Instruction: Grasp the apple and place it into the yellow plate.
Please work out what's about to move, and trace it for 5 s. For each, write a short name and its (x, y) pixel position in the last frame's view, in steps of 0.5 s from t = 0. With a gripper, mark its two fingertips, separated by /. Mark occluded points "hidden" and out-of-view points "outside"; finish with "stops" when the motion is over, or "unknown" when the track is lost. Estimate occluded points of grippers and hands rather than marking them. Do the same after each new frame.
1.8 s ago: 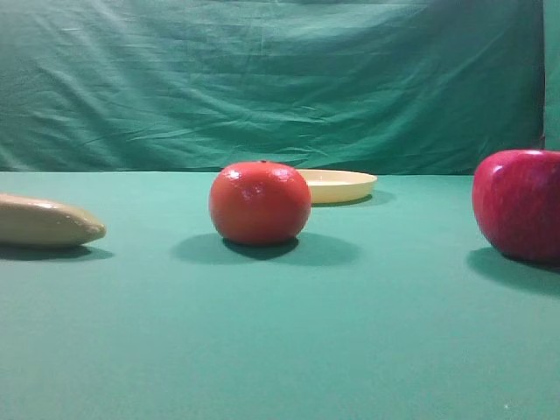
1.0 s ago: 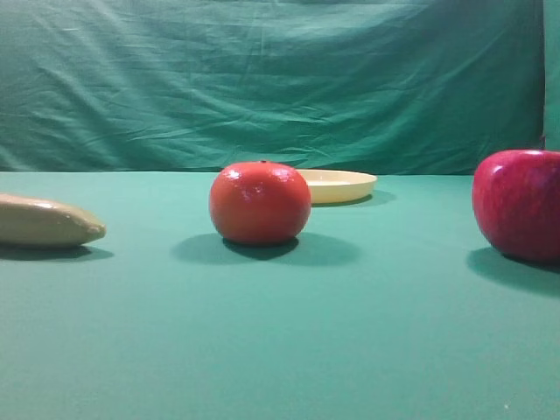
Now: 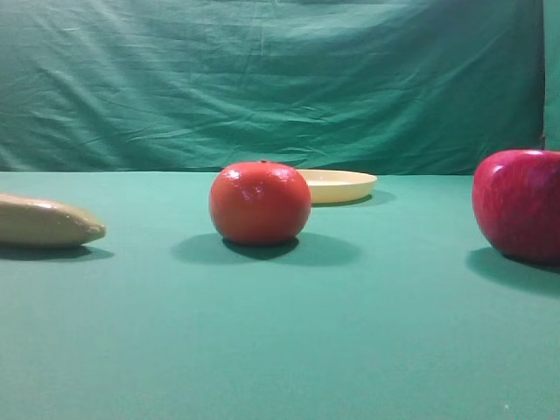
red apple: (532, 207) (532, 207) (532, 207) (532, 207) (532, 207) (532, 207) (532, 207) (532, 207) (511, 173) (443, 105) (372, 85)
black robot gripper: outside outside outside outside outside outside outside (487, 211)/(558, 194) (462, 186)/(541, 168) (398, 122)/(473, 106) (335, 95)/(396, 86)

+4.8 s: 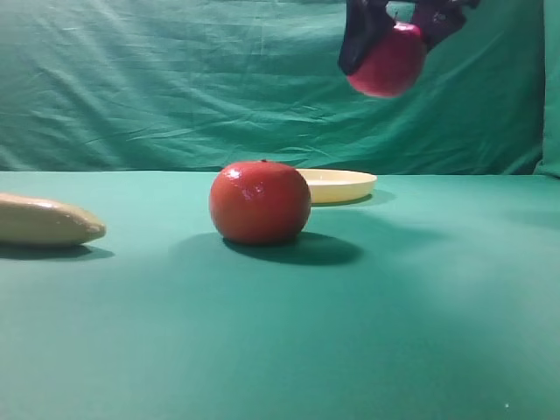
red apple: (386, 60) (356, 112) (332, 153) (325, 160) stops
black robot gripper: (347, 71)/(412, 60) (322, 122)/(379, 115) (302, 148)/(352, 143) (301, 96)/(347, 92) outside outside outside outside outside outside outside

